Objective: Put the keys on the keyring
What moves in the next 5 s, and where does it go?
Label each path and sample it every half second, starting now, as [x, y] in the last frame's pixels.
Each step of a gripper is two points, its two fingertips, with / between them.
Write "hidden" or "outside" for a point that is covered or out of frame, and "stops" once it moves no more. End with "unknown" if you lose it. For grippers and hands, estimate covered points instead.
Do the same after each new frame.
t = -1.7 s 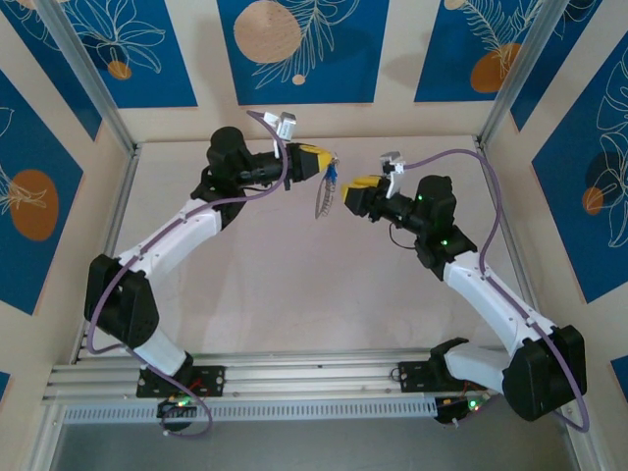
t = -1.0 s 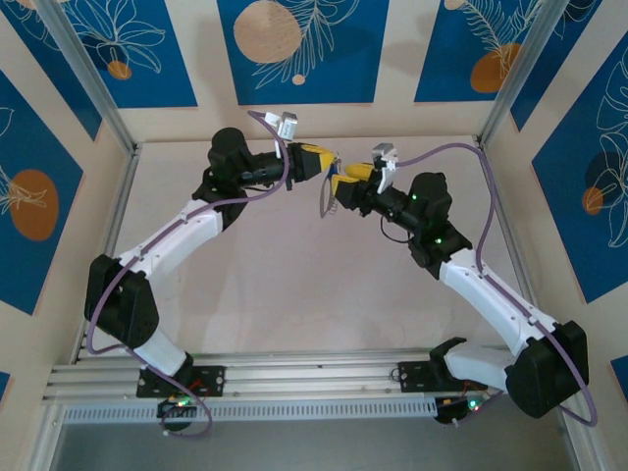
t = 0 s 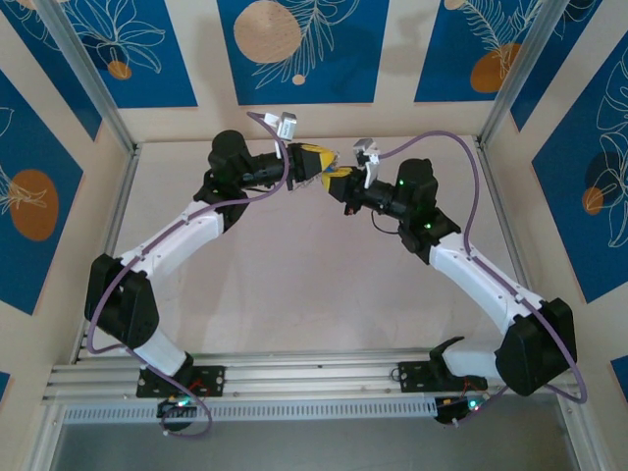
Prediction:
metal keyring holder plate: [312, 175] [319, 179] [327, 183] [328, 184] [329, 186] [330, 187] [332, 186] [333, 185] [333, 185] [333, 185] [337, 182]
robot's left gripper: [333, 156]/[333, 156] [331, 155]/[331, 155] [329, 156]/[329, 156] [333, 154]/[333, 154] [333, 154]/[333, 154] [332, 153]/[333, 154] [308, 135]/[317, 144] [317, 140]/[322, 150] [323, 148]/[325, 154] [329, 154]/[331, 159] [334, 156]/[334, 156]
robot's right gripper: [322, 176]/[323, 175] [341, 174]/[348, 170] [360, 151]/[366, 150] [340, 143]/[345, 142] [336, 148]/[338, 147] [337, 149]/[337, 149] [344, 144]/[344, 144] [338, 152]/[338, 152] stops

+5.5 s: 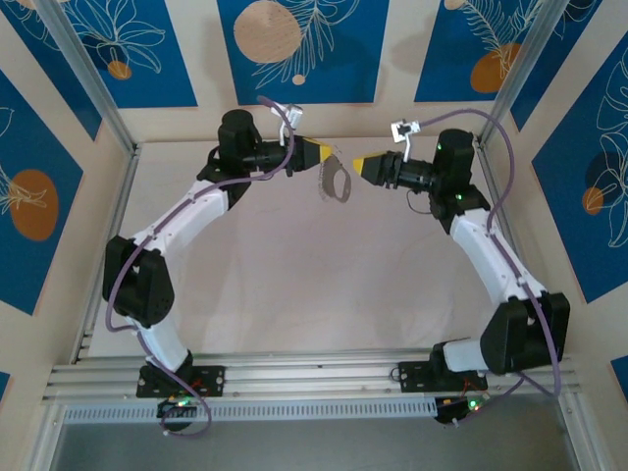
metal keyring holder plate: [334, 179] [329, 177] [335, 174] [327, 174] [318, 176] [312, 177] [319, 182] [321, 185] [343, 185] [339, 183] [320, 183]
robot's right gripper: [352, 162]/[358, 160] [347, 169]/[357, 165] [336, 173]/[347, 167] [339, 161]/[343, 159] [335, 166]/[336, 165] [328, 167]/[329, 167] [323, 172]/[328, 169] [345, 190]/[356, 187] [353, 188]/[364, 190] [353, 174]/[363, 179] [358, 153]/[365, 157]

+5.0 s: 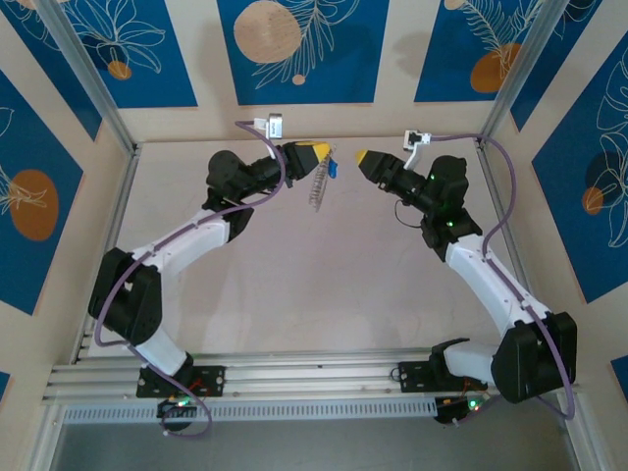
metal keyring holder plate: [320, 183] [325, 178] [331, 175] [337, 182] [330, 181] [336, 171] [334, 176] [341, 180] [338, 180] stops
robot's left gripper: [328, 146]/[328, 146] [331, 147]/[331, 147] [331, 147]/[331, 147] [332, 147]/[332, 147] [331, 147]/[331, 147] [317, 140]/[319, 143] [318, 129]/[321, 136] [324, 142]/[324, 146] [327, 143]/[327, 147] [331, 147]/[331, 149] [332, 149]/[332, 150]
robot's right gripper: [358, 153]/[365, 156] [355, 142]/[361, 145] [343, 144]/[348, 146] [338, 146]/[341, 147] [335, 147]/[335, 147] [345, 134]/[346, 134] [339, 148]/[339, 147] stops

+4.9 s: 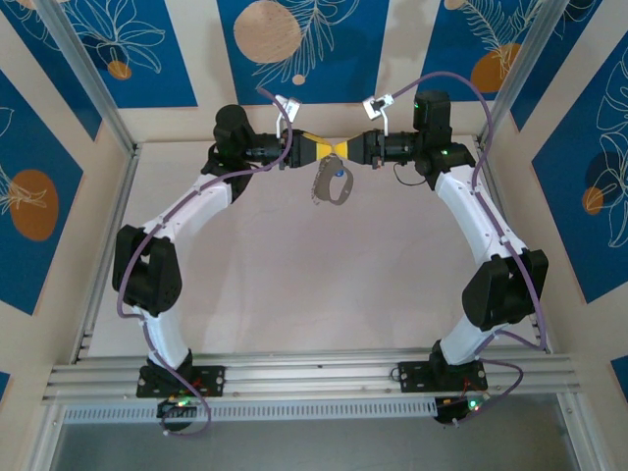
metal keyring holder plate: [332, 180] [341, 180] [343, 177] [318, 174] [321, 169] [328, 165] [334, 165] [328, 163] [328, 166] [331, 169] [333, 170]
key with blue tag: [339, 170] [339, 168] [344, 166] [334, 158] [335, 153] [337, 153] [341, 152] stops
robot's left gripper: [332, 148]/[332, 150] [332, 149]/[332, 150] [334, 147]/[334, 147] [331, 137]/[331, 138] [329, 132]/[329, 132] [332, 129]/[332, 129] [336, 133]/[336, 133] stops
robot's right gripper: [335, 149]/[335, 149] [334, 148]/[335, 148] [354, 144]/[356, 143] [334, 170]/[336, 169] [357, 167]/[358, 167] [345, 164]/[353, 160] [338, 163]/[348, 157] [334, 155]/[344, 150] [336, 160]/[348, 153] [338, 168]/[350, 161] [336, 169]/[350, 161]

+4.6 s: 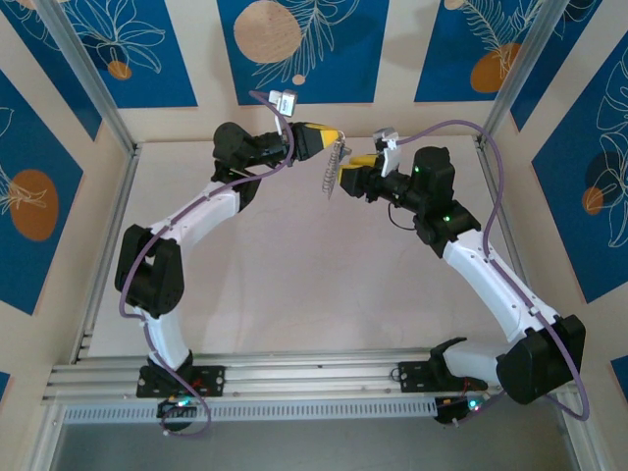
metal keyring holder plate: [332, 170] [333, 170] [335, 170] [336, 170] [336, 168] [326, 167] [313, 170] [313, 169] [325, 169] [332, 175] [344, 182]
key with blue tag: [345, 151] [344, 153] [342, 155] [342, 155] [343, 152] [343, 149] hidden hidden hidden [341, 160] [346, 169]
robot's left gripper: [338, 134]/[338, 134] [338, 134]/[338, 134] [338, 134]/[338, 134] [338, 133]/[338, 133] [338, 133]/[338, 133] [337, 132]/[337, 132] [336, 130]/[336, 130] [335, 129]/[335, 129] [336, 130]/[336, 130] [340, 137]/[340, 137] [344, 149]/[344, 149]
robot's right gripper: [337, 168]/[350, 161] [336, 169]/[350, 161] [335, 172]/[352, 163] [335, 173]/[352, 164] [338, 161]/[351, 153] [337, 160]/[337, 160] [328, 159]/[329, 159] [320, 159]/[321, 158] [324, 161]/[324, 161] [357, 167]/[368, 161] [360, 155]/[369, 149]

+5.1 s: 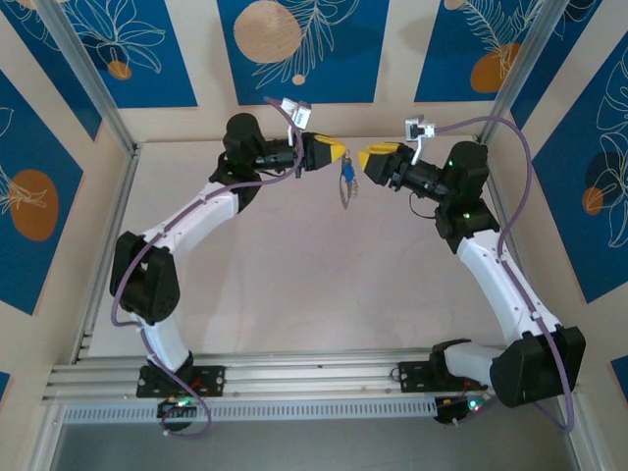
metal keyring holder plate: [347, 183] [351, 183] [352, 180] [353, 177] [353, 174] [346, 184] [339, 194] [334, 201] [333, 203] [331, 200] [331, 193]
key with blue tag: [347, 171] [351, 170] [351, 168] [351, 167] [351, 166] [345, 175] [339, 184] [336, 189] [336, 189] [338, 184] [339, 179]
robot's left gripper: [345, 149]/[345, 149] [350, 148]/[350, 148] [352, 148]/[352, 149] [351, 145]/[351, 148] [325, 133]/[327, 145] [324, 149]/[326, 160] [325, 159]/[326, 169] [328, 162]/[328, 171] [334, 167]/[334, 172] [336, 168]/[336, 168] [339, 161]/[339, 161]
robot's right gripper: [360, 153]/[368, 147] [356, 152]/[362, 148] [353, 152]/[356, 150] [356, 149]/[356, 149] [354, 145]/[355, 144] [337, 168]/[337, 167] [336, 171]/[336, 171] [336, 171]/[336, 170] [335, 168]/[335, 167] [341, 167]/[346, 159] [358, 177]/[365, 168]

